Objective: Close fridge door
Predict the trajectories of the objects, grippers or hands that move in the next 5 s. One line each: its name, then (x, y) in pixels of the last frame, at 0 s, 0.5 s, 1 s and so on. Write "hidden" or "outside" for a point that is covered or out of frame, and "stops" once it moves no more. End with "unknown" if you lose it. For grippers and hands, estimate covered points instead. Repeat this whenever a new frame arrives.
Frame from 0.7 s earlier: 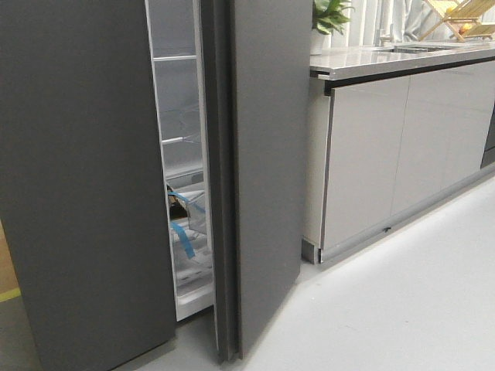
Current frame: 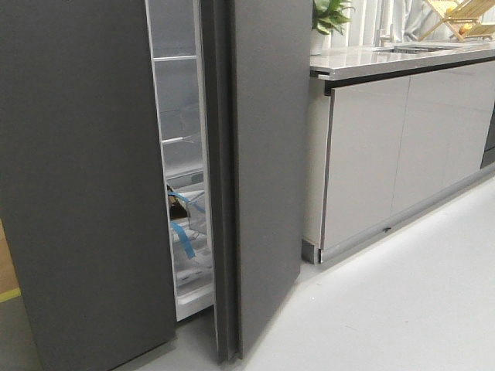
dark grey fridge door: (254, 164) (258, 168) (263, 172) (261, 175) (254, 178) (253, 179) (247, 179) (242, 179) stops

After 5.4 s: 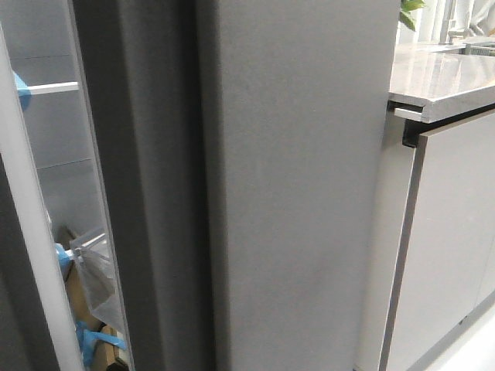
dark grey fridge door: (239, 179) (239, 179) (239, 179) (238, 179) (230, 179) (206, 178) (193, 178) (189, 178) stops

